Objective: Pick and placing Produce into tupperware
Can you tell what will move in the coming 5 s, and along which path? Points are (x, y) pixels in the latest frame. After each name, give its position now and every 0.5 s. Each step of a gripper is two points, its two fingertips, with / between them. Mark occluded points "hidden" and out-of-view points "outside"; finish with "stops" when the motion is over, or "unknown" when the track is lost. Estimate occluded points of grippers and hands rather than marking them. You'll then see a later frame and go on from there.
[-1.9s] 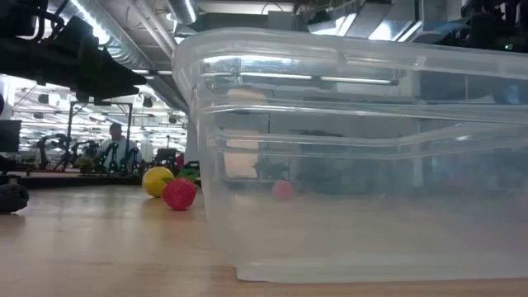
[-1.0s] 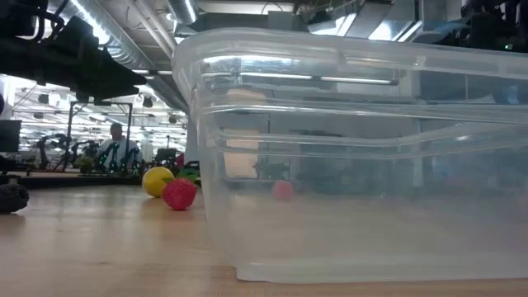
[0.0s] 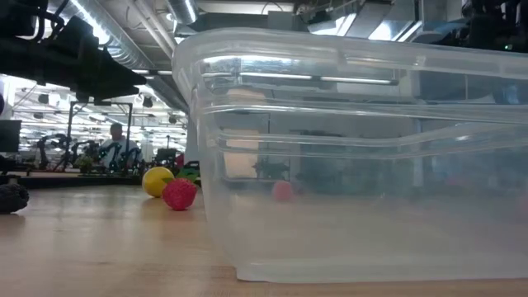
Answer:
robot's right gripper: (404, 56)/(404, 56) (404, 55)/(404, 55) (404, 54)/(404, 54) (404, 55)/(404, 56) (410, 36)/(404, 52) (398, 48)/(398, 59) (391, 95)/(393, 102) (397, 122)/(398, 125) (404, 144)/(401, 144) (406, 149)/(402, 148) (400, 148)/(402, 148)

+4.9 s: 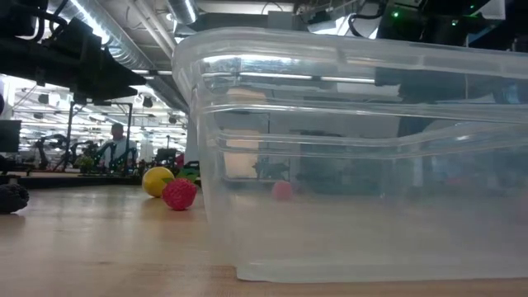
dark cherry with stem: (398, 189) (398, 189) (398, 189) (398, 189) (392, 186) (378, 180) (350, 126) (312, 37) (323, 91) (335, 145) (342, 176)
robot's right gripper: (403, 149)/(400, 147) (411, 177)/(422, 175) (406, 201)/(422, 196) (407, 209)/(422, 206) (412, 209)/(417, 208) (407, 206)/(412, 206) (335, 136)/(338, 142) outside/(293, 3) outside (344, 122)/(329, 134) (352, 180)/(335, 188)

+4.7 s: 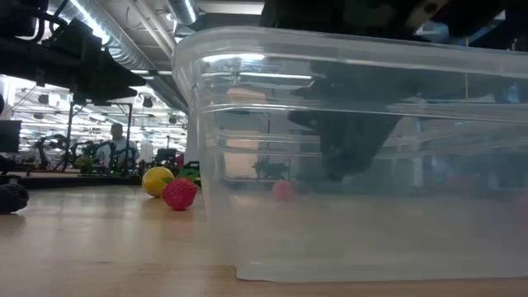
dark cherry with stem: (340, 167) (343, 182) (346, 196) (348, 205) stops
red strawberry with leaves: (525, 206) (525, 206) (525, 206) (525, 206) (525, 206) (525, 206) (525, 206) (525, 206) (525, 206) (525, 206) (514, 204)
robot's right gripper: (354, 179)/(336, 187) (353, 180)/(335, 188) (368, 135)/(342, 154) (425, 27)/(404, 48) (508, 132)/(482, 147) outside/(509, 171) outside/(501, 192) outside/(510, 209) outside outside outside

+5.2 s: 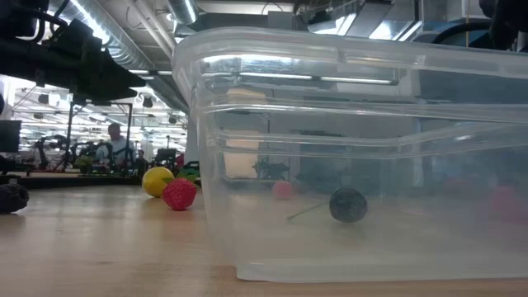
red strawberry with leaves: (509, 204) (505, 204) (501, 204) (497, 204) (495, 204) stops
robot's right gripper: outside outside outside outside/(518, 231) outside/(514, 230) outside/(526, 234) outside outside outside/(519, 231) outside/(505, 227) outside/(478, 219)

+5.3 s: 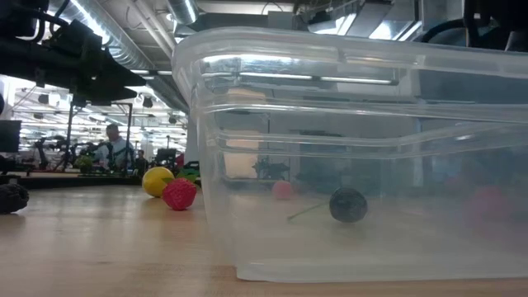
red strawberry with leaves: (490, 205) (486, 205) (465, 174) (417, 98) (369, 22) (371, 153) (391, 204) (400, 205) stops
robot's right gripper: outside/(481, 234) (514, 246)/(486, 238) (517, 236)/(493, 230) (416, 76)/(401, 92) (366, 40)/(354, 63) (378, 179)/(365, 185) (394, 184)/(378, 193) (355, 100)/(344, 125) outside/(343, 17) (429, 67)/(422, 74) outside/(526, 138)

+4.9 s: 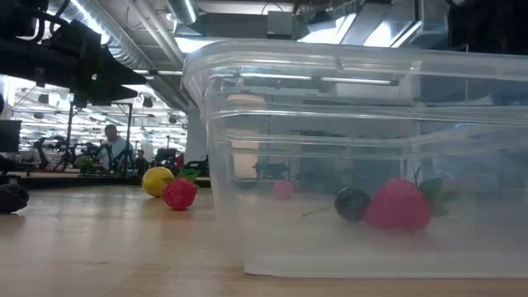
robot's right gripper: (515, 102)/(508, 122) outside/(526, 139) (526, 109)/(524, 138) outside/(526, 139) outside outside outside outside outside outside outside

